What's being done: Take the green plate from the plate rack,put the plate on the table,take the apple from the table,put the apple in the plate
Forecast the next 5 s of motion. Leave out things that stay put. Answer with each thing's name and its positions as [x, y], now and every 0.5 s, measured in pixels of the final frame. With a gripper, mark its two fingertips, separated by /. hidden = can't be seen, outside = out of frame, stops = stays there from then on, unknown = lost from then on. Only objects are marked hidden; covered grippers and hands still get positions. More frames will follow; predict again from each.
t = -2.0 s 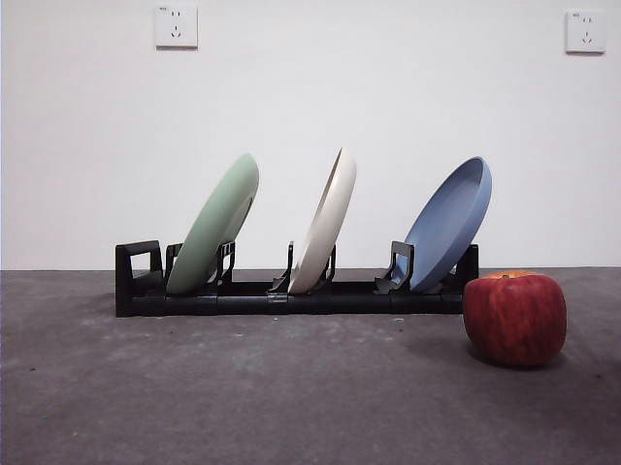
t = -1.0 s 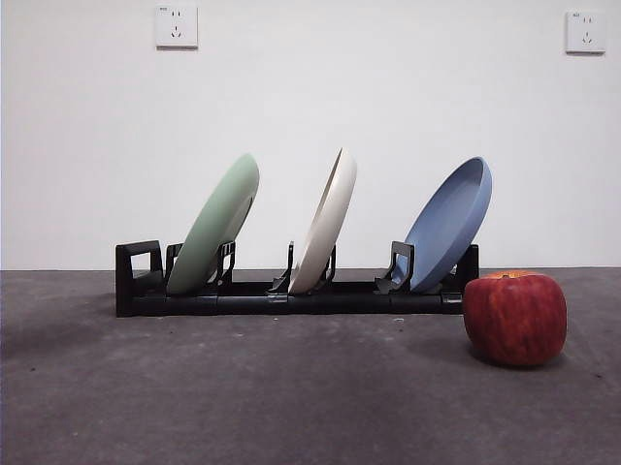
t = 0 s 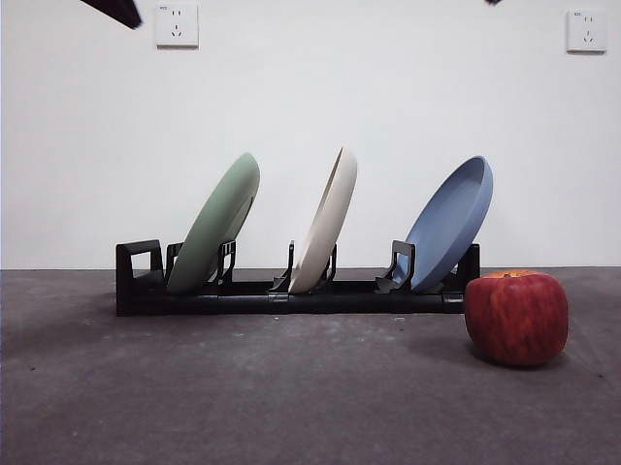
green plate: [213, 224] [213, 224] [213, 224] [213, 224] [223, 205] [264, 4] hidden [203, 171] [258, 290] [269, 333] [271, 339]
left gripper: [137, 26]/[177, 0] [186, 34]/[227, 5] [219, 129]/[259, 117] [221, 175]/[261, 169] [257, 154]/[266, 160] outside outside [278, 122]/[291, 135] [326, 254]/[339, 268] [335, 335]/[353, 356] [328, 348]/[366, 378]
right gripper: [423, 0]/[491, 3] [452, 0]/[525, 31] [452, 0]/[525, 31] [455, 0]/[529, 32] [451, 0]/[524, 30] [451, 0]/[523, 30] [468, 3]/[544, 34] stops

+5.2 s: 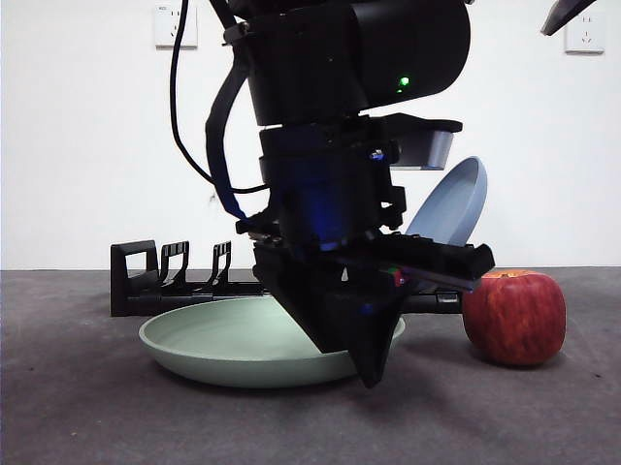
red apple: [514, 318] [514, 318] [514, 318] [514, 318] [514, 318] [514, 318] [525, 318] [348, 184] [296, 213] [286, 278] [289, 306]
right gripper: [469, 3]/[545, 34] [476, 1]/[556, 33] outside outside [474, 197]/[565, 198] [460, 282]/[547, 276] [484, 302]/[565, 294] [318, 154]/[392, 182] [264, 188]/[339, 207] [251, 263]/[327, 263] [254, 291]/[331, 286]

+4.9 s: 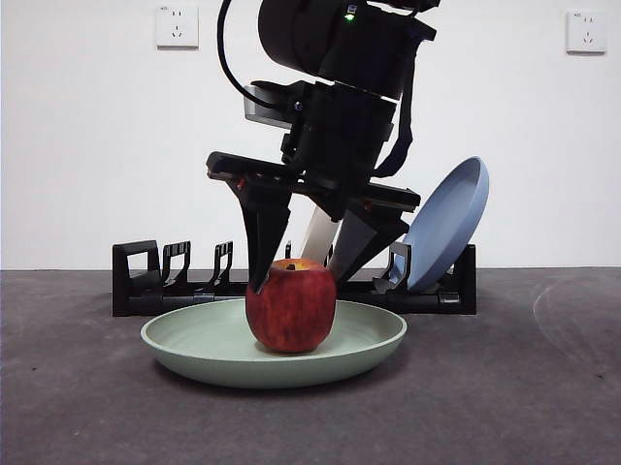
red apple: [290, 305] [282, 307] [275, 307] stops
right gripper: [256, 292]/[332, 286] [243, 283]/[329, 280] [233, 222]/[329, 230] [246, 114]/[337, 138] outside outside outside outside outside outside outside

